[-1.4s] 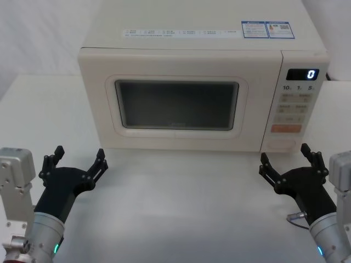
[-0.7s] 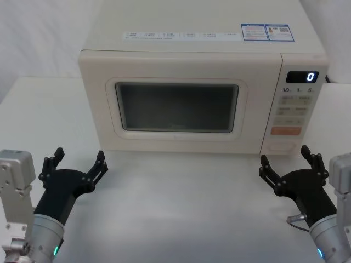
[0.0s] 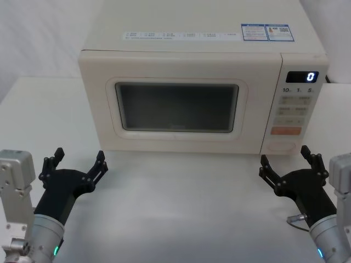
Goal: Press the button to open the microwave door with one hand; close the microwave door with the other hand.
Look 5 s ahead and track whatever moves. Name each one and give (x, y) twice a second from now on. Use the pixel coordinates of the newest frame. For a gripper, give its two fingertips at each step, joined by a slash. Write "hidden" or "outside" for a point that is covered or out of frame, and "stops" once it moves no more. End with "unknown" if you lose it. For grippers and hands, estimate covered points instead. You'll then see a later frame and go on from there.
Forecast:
right gripper: (264, 156)/(304, 147) (271, 155)/(298, 149) (278, 153)/(292, 150) (282, 152)/(288, 151) (283, 152)/(288, 151) (281, 152)/(286, 151) (282, 152)/(287, 152) (291, 149)/(295, 149) (291, 147)/(295, 147) (286, 146)/(290, 146) (281, 147)/(285, 147)

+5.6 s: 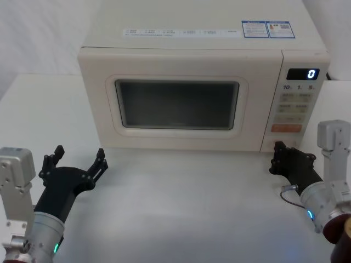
white microwave door: (180, 100) (180, 100) (181, 100) (181, 100) (176, 132) (137, 161) (109, 161) (112, 161) stops
right gripper: (277, 142)/(281, 142) (277, 142)/(282, 142) (278, 142)/(282, 142) (278, 142)/(283, 142) (278, 142)/(283, 142) (281, 142)/(285, 142) (286, 145)/(290, 145) (300, 140)/(304, 140) (337, 122)/(341, 122) (338, 121)/(342, 120) (334, 122)/(341, 122)

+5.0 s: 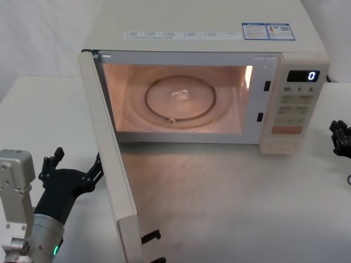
left gripper: (60, 149)/(101, 152) (60, 149)/(101, 152) (60, 149)/(101, 152) (60, 149)/(101, 152) (61, 148)/(100, 152) (64, 148)/(97, 151) (73, 149)/(87, 151) (78, 151)/(83, 152) (78, 150)/(82, 152) (73, 147)/(79, 150) (69, 143)/(75, 148)
right gripper: (334, 122)/(341, 122) (326, 121)/(346, 120) (320, 122)/(350, 121) stops

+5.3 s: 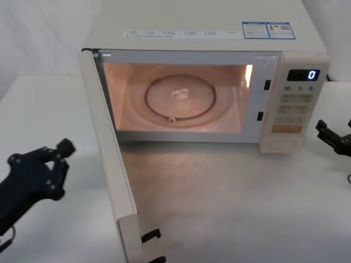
white microwave door: (112, 161) (133, 163) (164, 149) (179, 132) (182, 123) (183, 116) (183, 108) (182, 102) (182, 103) (180, 102) (180, 101)
left gripper: (66, 141)/(72, 147) (110, 141)/(116, 149) (161, 127)/(166, 134) (198, 110)/(203, 115) (229, 103)/(234, 108) (250, 97)/(255, 102) (257, 90)/(262, 95) (259, 80)/(263, 84) (259, 81)/(264, 84) (258, 79)/(263, 83) (257, 77)/(261, 81)

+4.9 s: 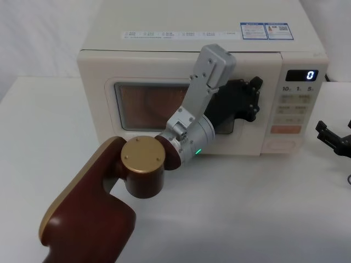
left gripper: (257, 78)/(262, 82) (256, 76)/(261, 79) (260, 83)/(265, 87) (207, 103)/(211, 105) (147, 119)/(152, 121) (85, 131)/(89, 132) (67, 140)/(72, 141) (65, 147)/(70, 148) (65, 152)/(69, 152) (66, 151)/(71, 151) (66, 150)/(74, 150)

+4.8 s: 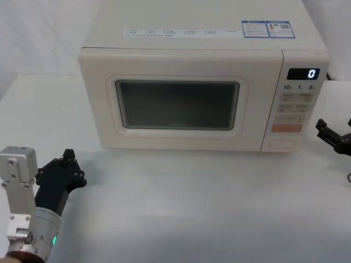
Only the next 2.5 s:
left gripper: (67, 150)/(72, 151) (63, 148)/(78, 150) (53, 150)/(87, 151) (50, 150)/(90, 152) stops

